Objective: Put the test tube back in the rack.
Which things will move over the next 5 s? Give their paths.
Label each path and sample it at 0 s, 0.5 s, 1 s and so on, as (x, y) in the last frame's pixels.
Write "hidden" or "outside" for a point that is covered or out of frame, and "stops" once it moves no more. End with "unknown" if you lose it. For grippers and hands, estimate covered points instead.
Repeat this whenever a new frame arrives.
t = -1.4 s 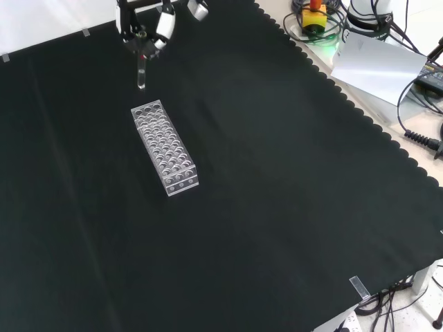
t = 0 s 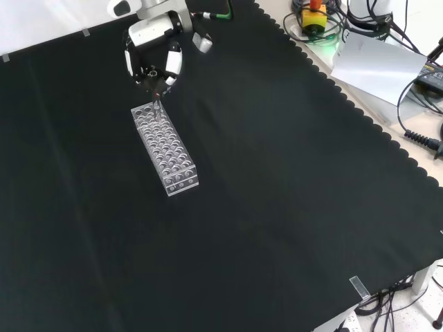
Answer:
clear glass test tube: (156, 97) (154, 107) (155, 114) (159, 118) (159, 124) (159, 129) (157, 129) (160, 135) (163, 140) (162, 143) (162, 146)
robot's hand: (153, 90) (150, 100) (151, 109) (156, 113) (155, 118) (153, 121) (151, 123) (156, 132) (161, 138) (158, 132) (154, 128)

